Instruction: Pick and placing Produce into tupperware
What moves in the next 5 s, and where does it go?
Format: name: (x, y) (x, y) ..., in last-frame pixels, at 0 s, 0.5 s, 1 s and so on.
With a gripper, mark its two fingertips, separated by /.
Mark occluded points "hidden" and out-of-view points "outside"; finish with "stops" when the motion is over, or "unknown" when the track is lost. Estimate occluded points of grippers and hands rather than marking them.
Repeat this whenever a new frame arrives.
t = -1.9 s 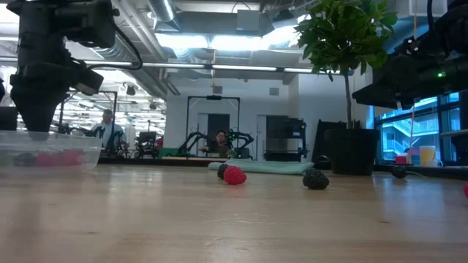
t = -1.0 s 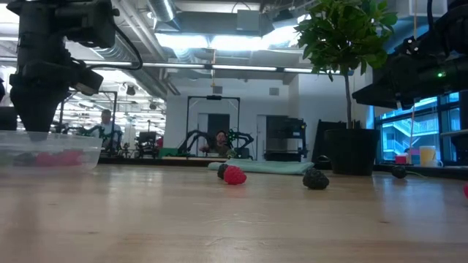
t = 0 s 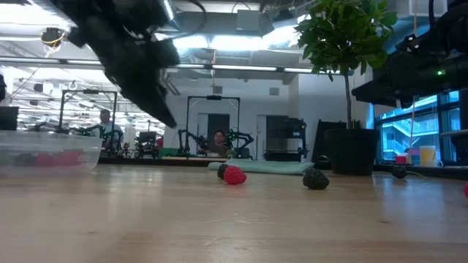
small blackberry: (224, 172) (224, 172) (224, 172) (224, 172) (224, 172) (224, 172) (219, 161) (188, 139) (78, 114) (41, 130) (37, 137)
robot's left gripper: (175, 127)/(171, 123) (221, 131)/(219, 130) (233, 156)/(232, 157) (232, 174)/(231, 177) (230, 175)/(229, 179) (230, 176)/(229, 179) (230, 176)/(230, 178) (197, 138)/(195, 137) (60, 118)/(63, 116) (36, 136)/(40, 136) (34, 141)/(39, 140)

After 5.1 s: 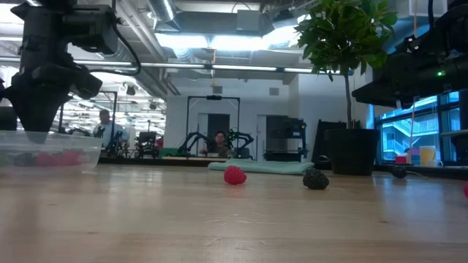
small blackberry: (37, 137) (34, 156) stops
robot's left gripper: (33, 141)/(38, 140) (33, 141)/(39, 140) (40, 136)/(45, 134) (165, 67)/(164, 58) (194, 95)/(190, 83) (234, 126)/(226, 119) (247, 160)/(239, 158) (237, 179)/(229, 182) (239, 189)/(231, 194) stops

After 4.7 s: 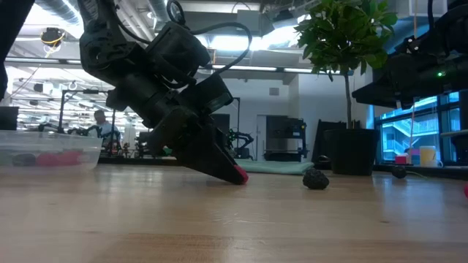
red raspberry: (237, 175) (237, 175) (223, 154) (153, 120) (68, 114) (45, 126) (38, 141) (31, 156) (28, 159) stops
robot's left gripper: (237, 192)/(232, 195) (236, 192)/(234, 194) (233, 170)/(230, 170) (161, 126)/(160, 123) (53, 120)/(56, 118) (33, 137)/(37, 137) (29, 145)/(33, 145) (29, 145)/(33, 145) (122, 99)/(123, 94) (197, 47)/(195, 41) (188, 52)/(183, 47)
robot's right gripper: (352, 96)/(355, 101) (352, 97)/(355, 101) (352, 96)/(355, 101) (352, 96)/(355, 100) (352, 96)/(355, 100) (352, 96)/(355, 100) (352, 96)/(355, 101) (352, 96)/(355, 100) (352, 96)/(355, 100) (350, 77)/(353, 84) (346, 60)/(342, 68)

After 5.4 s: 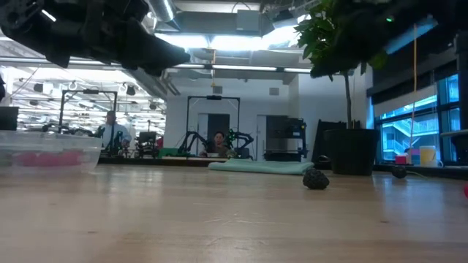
large blackberry: (316, 179) (316, 179) (316, 179) (315, 179) (315, 180) (303, 171) (246, 125) (205, 86) (189, 68) (187, 65) (186, 62)
robot's left gripper: (190, 57)/(184, 53) (187, 69)/(181, 66) (186, 73)/(180, 71) (184, 79)/(179, 77) (183, 82)/(177, 80) (183, 82)/(177, 80) (186, 76)/(180, 75) (181, 65)/(173, 75) (181, 62)/(174, 75) (182, 59)/(176, 72) (185, 55)/(173, 78)
robot's right gripper: (311, 76)/(311, 78) (315, 110)/(314, 117) (318, 156)/(316, 159) (313, 170)/(313, 170) (312, 189)/(312, 185) (310, 195)/(310, 192) (251, 146)/(255, 148) (200, 95)/(205, 99) (181, 68)/(186, 75) stops

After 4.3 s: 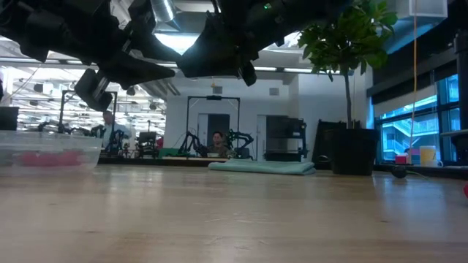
large blackberry: (188, 66) (187, 64) (185, 61) stops
robot's left gripper: (181, 60)/(175, 73) (184, 57)/(174, 76) (177, 44)/(162, 69) (182, 34)/(170, 58) (193, 48)/(183, 71) (195, 43)/(187, 63) (192, 47)/(187, 57) (194, 50)/(189, 61) stops
robot's right gripper: (181, 68)/(186, 75) (181, 68)/(186, 75) (177, 60)/(182, 67) (176, 59)/(182, 66) (175, 56)/(181, 64) stops

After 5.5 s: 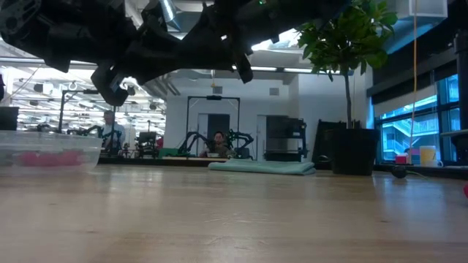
large blackberry: (186, 58) (189, 59) (192, 60) (173, 75) (130, 88) (113, 94) (113, 96) (70, 95) (39, 107) (33, 117) (33, 117)
robot's left gripper: (195, 53)/(191, 63) (196, 55)/(192, 64) (197, 56)/(193, 65) (191, 66)/(189, 74) (131, 96)/(128, 100) (121, 96)/(116, 99) (120, 108)/(116, 109) (79, 102)/(75, 99) (33, 117)/(29, 116) (37, 123)/(31, 123) (37, 123)/(31, 123)
robot's right gripper: (173, 52)/(180, 63) (169, 45)/(184, 69) (174, 59)/(191, 81) (195, 92)/(212, 110) (201, 100)/(217, 115) (202, 100)/(218, 115) (200, 99)/(217, 114) (201, 101)/(217, 115) (206, 113)/(221, 126) stops

